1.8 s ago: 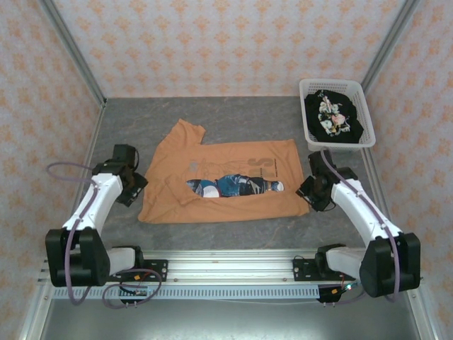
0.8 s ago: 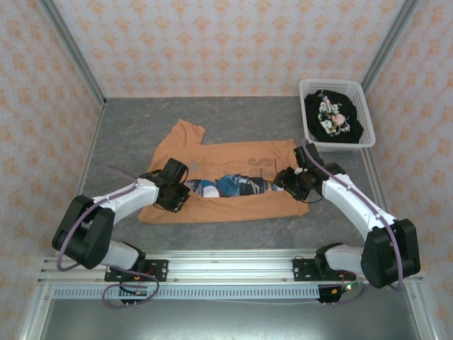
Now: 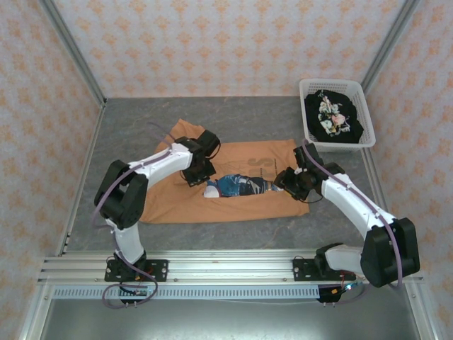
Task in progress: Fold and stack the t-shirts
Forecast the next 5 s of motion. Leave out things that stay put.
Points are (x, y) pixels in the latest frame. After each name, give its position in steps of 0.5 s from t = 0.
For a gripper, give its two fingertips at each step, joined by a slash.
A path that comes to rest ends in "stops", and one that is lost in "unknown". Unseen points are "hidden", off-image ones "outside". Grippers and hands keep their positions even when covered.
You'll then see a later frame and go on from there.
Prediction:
orange t-shirt: (220, 178) (220, 178) (220, 178) (220, 178) (220, 178) (220, 178) (219, 179) (212, 182) (205, 186) stops
robot's left gripper: (203, 181)/(204, 181) (195, 177)/(211, 174) (184, 190)/(200, 176) (187, 182)/(201, 167) (190, 168)/(203, 156) (178, 163)/(192, 151) (160, 205)/(169, 197) (143, 214)/(148, 208) (133, 172)/(144, 162) (154, 132)/(165, 126) (161, 120)/(172, 115)
robot's right gripper: (275, 186)/(284, 191) (274, 187)/(283, 191) (272, 187)/(282, 192) (272, 189)/(282, 193) (273, 189)/(282, 194) (288, 190)/(292, 193) (293, 198)/(294, 198) (280, 204)/(281, 205) (273, 187)/(280, 190) (270, 147)/(278, 149) (268, 145)/(276, 147)

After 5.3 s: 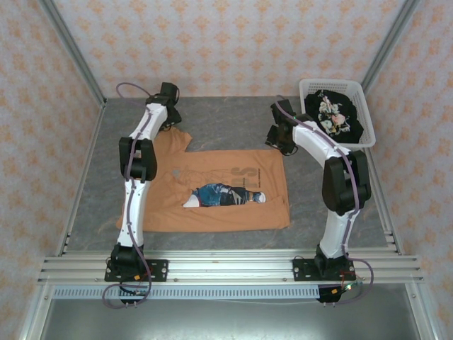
orange t-shirt: (202, 187) (202, 187) (202, 187) (202, 187) (203, 187) (203, 191) (205, 199) (205, 203) stops
robot's left gripper: (163, 125)/(174, 120) (168, 126)/(169, 126) (165, 126)/(165, 126) (165, 124)/(165, 124) (163, 127)/(163, 127) (152, 139)/(152, 139) (139, 169)/(139, 169) (138, 200)/(138, 200) (133, 209)/(133, 209) stops
robot's right gripper: (269, 144)/(278, 147) (271, 146)/(280, 148) (274, 145)/(282, 147) (275, 149)/(280, 150) (278, 149)/(278, 149) (280, 147)/(280, 147) (280, 163)/(280, 163) (285, 182)/(285, 182) (286, 185)/(286, 185) (287, 199)/(287, 199) (283, 200)/(287, 200)

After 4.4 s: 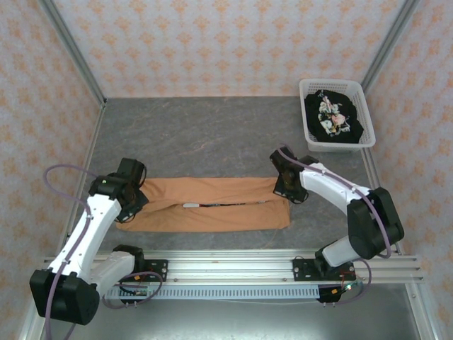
orange t-shirt: (205, 205) (205, 205) (205, 205) (205, 204) (207, 203) (208, 190) stops
robot's left gripper: (133, 209)/(133, 209) (134, 212)/(134, 212) (127, 206)/(141, 197) (134, 184)/(143, 178) (133, 182)/(134, 182) (128, 166)/(136, 161) (137, 214)/(146, 205) (146, 227)/(152, 216) (149, 219)/(151, 209) (150, 215)/(150, 215) (150, 215)/(150, 215)
robot's right gripper: (286, 196)/(286, 196) (285, 199)/(286, 200) (287, 191)/(294, 193) (275, 186)/(277, 186) (280, 184)/(282, 185) (281, 167)/(284, 167) (271, 164)/(279, 165) (267, 169)/(274, 170) (268, 172)/(274, 173) (269, 175)/(275, 177) (269, 175)/(275, 176)

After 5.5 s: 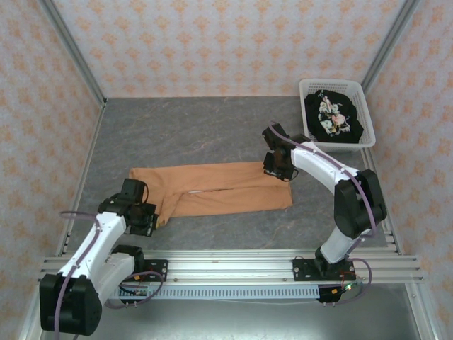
orange t-shirt: (208, 190) (208, 190) (208, 190) (208, 190) (208, 188) (218, 174) (233, 164) (237, 163) stops
robot's left gripper: (156, 223)/(156, 223) (141, 191)/(141, 191) (136, 201)/(137, 200) (127, 198)/(139, 190) (155, 203)/(160, 197) (167, 164)/(171, 161) (220, 121)/(225, 117) (201, 106)/(214, 98) (201, 217)/(214, 211) (216, 227)/(225, 222) (221, 224)/(221, 224)
robot's right gripper: (268, 174)/(273, 175) (268, 174)/(273, 175) (269, 177)/(274, 178) (270, 176)/(276, 176) (273, 175)/(276, 175) (282, 193)/(285, 193) (251, 212)/(254, 214) (250, 192)/(258, 197) (269, 201)/(279, 203) (267, 214)/(276, 216) (263, 219)/(272, 220)

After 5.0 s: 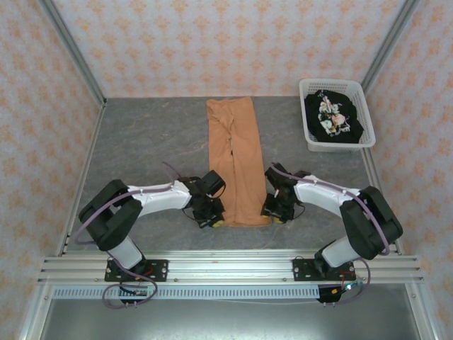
orange t-shirt: (237, 163) (235, 166) (235, 166) (233, 167) (231, 169) (231, 163) (231, 156) (231, 149) stops
robot's left gripper: (221, 224)/(221, 224) (215, 228)/(215, 228) (215, 228)/(215, 228) (214, 229)/(214, 229) (210, 232)/(210, 232) (211, 196)/(211, 196) (213, 164)/(213, 164) (211, 157)/(211, 157) (203, 154)/(217, 146) (192, 176)/(205, 166) (201, 187)/(211, 180)
robot's right gripper: (263, 219)/(272, 220) (259, 222)/(268, 224) (259, 227)/(267, 229) (260, 227)/(260, 227) (258, 223)/(258, 223) (254, 192)/(254, 192) (250, 159)/(250, 159) (248, 153)/(248, 153) (250, 150)/(261, 154) (260, 161)/(274, 167) (252, 178)/(264, 184)

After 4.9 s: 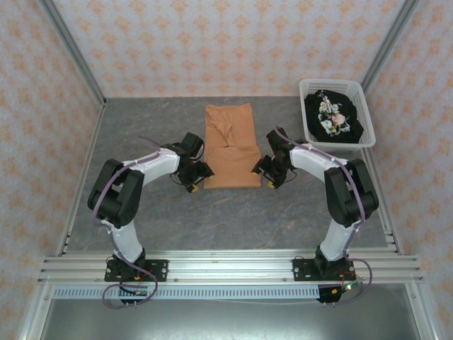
orange t-shirt: (231, 147) (231, 147) (226, 153) (234, 177) (236, 180) (234, 178) (234, 176) stops
robot's left gripper: (199, 187)/(211, 179) (211, 184)/(211, 184) (207, 191)/(207, 191) (210, 209)/(210, 209) (204, 194)/(204, 194) (210, 161)/(211, 161) (213, 152)/(224, 142) (213, 176)/(221, 168) (223, 177)/(231, 169) (220, 189)/(234, 177) (233, 203)/(243, 189)
robot's right gripper: (254, 176)/(266, 183) (251, 180)/(260, 185) (254, 185)/(254, 185) (257, 205)/(257, 205) (262, 197)/(262, 197) (259, 169)/(259, 169) (262, 153)/(275, 164) (272, 165)/(275, 168) (265, 159)/(266, 159) (265, 150)/(275, 155) (275, 162)/(287, 169)

